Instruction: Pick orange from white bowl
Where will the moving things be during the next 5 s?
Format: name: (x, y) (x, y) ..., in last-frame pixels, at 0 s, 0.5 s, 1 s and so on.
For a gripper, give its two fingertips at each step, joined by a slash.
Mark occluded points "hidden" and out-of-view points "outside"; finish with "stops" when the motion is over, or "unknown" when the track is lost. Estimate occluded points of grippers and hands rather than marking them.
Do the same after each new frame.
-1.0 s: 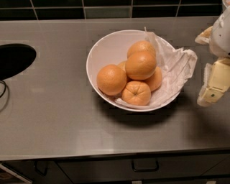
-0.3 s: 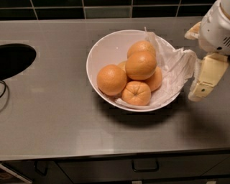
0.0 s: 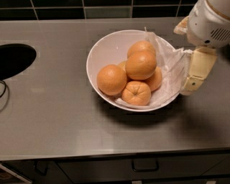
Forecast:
robot gripper: (184, 93)/(176, 32) (174, 89)/(163, 29) (169, 86)/(156, 28) (164, 85)/(151, 29) (156, 84)/(145, 37) (151, 85)/(140, 42) (147, 83)/(137, 46) (144, 81)/(136, 49) (142, 79)/(135, 51) (142, 79)/(135, 51) (141, 78)/(135, 51)

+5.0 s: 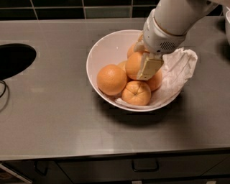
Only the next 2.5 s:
orange: (141, 65) (141, 65) (141, 65) (141, 65) (144, 65) (147, 65)
robot gripper: (141, 78)/(135, 51) (140, 81)/(135, 51) (139, 81)/(135, 52) (139, 81)/(135, 52) (144, 82)/(138, 51) (148, 82)/(141, 50)

